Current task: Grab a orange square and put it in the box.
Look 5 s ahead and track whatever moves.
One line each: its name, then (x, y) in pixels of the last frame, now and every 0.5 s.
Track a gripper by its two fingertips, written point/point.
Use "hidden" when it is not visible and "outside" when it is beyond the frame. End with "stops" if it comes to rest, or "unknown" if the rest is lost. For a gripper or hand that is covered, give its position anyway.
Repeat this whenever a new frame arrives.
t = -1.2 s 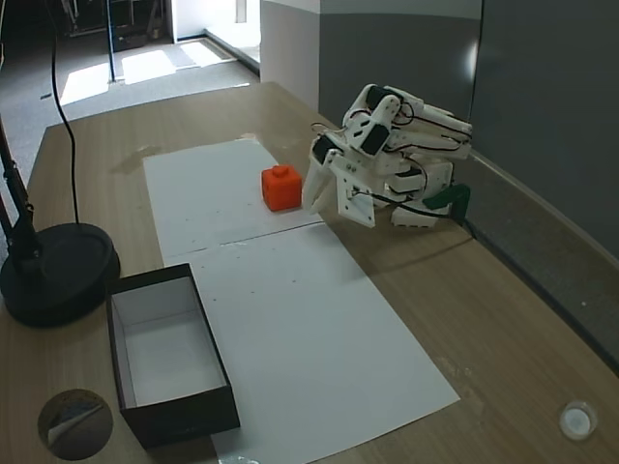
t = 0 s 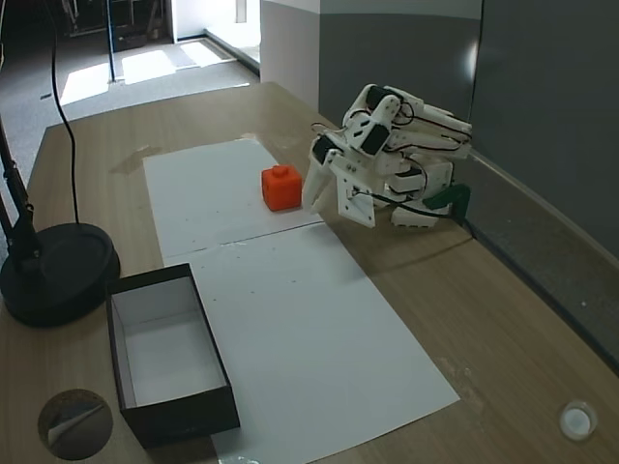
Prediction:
orange cube: (281, 188) (281, 188) (281, 188) (281, 188) (281, 188) (281, 188) (281, 188) (281, 188) (281, 189) (224, 186) (171, 197)
white robot gripper: (307, 212)/(313, 213) (276, 148)/(291, 168) (256, 81)/(278, 128) (248, 91)/(284, 120) (242, 128)/(286, 138) (244, 158)/(288, 164) (246, 168)/(290, 174) (250, 175)/(290, 177) (262, 180)/(289, 178) (204, 172)/(239, 176) (146, 178)/(192, 187)

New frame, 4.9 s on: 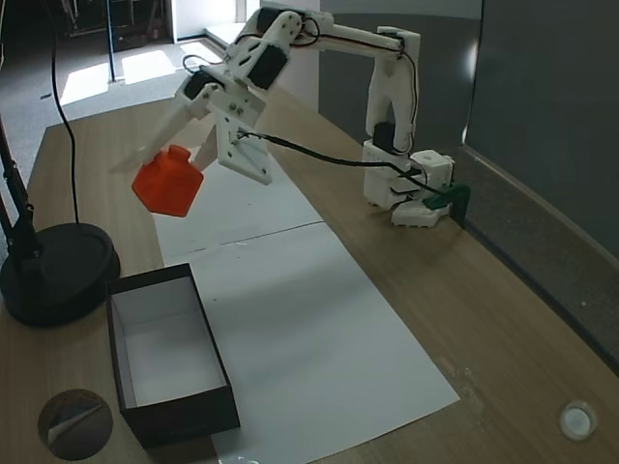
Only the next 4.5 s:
orange cube: (167, 183) (186, 256) (160, 264) (152, 320) stops
white robot gripper: (143, 162)/(189, 174) (160, 241)/(206, 238) (131, 247)/(182, 251) (143, 185)/(190, 204) (192, 122)/(200, 127) outside (309, 36)/(307, 43) (261, 120)/(261, 126) (282, 191)/(286, 196) (307, 212)/(312, 214)

